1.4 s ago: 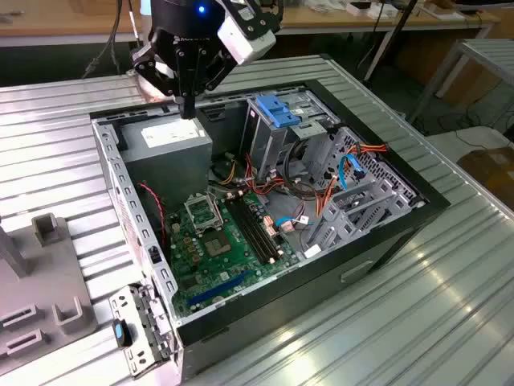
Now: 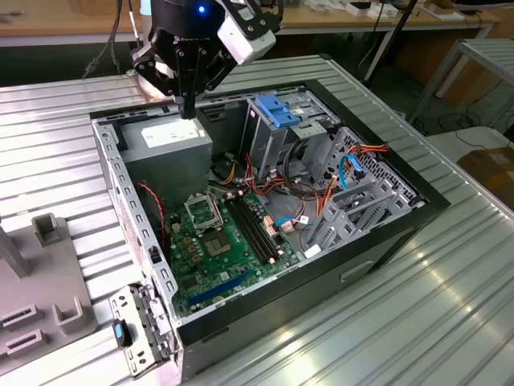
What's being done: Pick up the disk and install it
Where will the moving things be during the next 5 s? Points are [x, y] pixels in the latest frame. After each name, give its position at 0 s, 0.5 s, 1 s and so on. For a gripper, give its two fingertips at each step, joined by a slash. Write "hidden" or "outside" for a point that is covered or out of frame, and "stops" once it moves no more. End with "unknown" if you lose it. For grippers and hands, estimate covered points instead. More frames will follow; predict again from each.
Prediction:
gripper: [187, 116]/[187, 116] [178, 118]/[178, 118] [166, 120]/[165, 120] [149, 123]/[148, 123] [136, 126]/[136, 126] [120, 129]/[119, 129] [106, 131]/[106, 131] [92, 134]/[91, 134] [76, 137]/[76, 137] [66, 139]/[65, 139] [47, 142]/[46, 142]

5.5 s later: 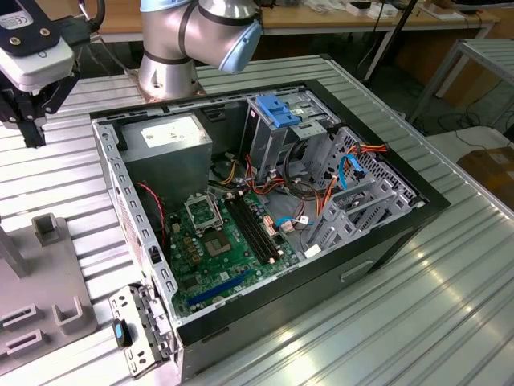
gripper: [37, 144]/[36, 144] [31, 145]/[30, 145] outside outside outside outside outside outside outside outside outside

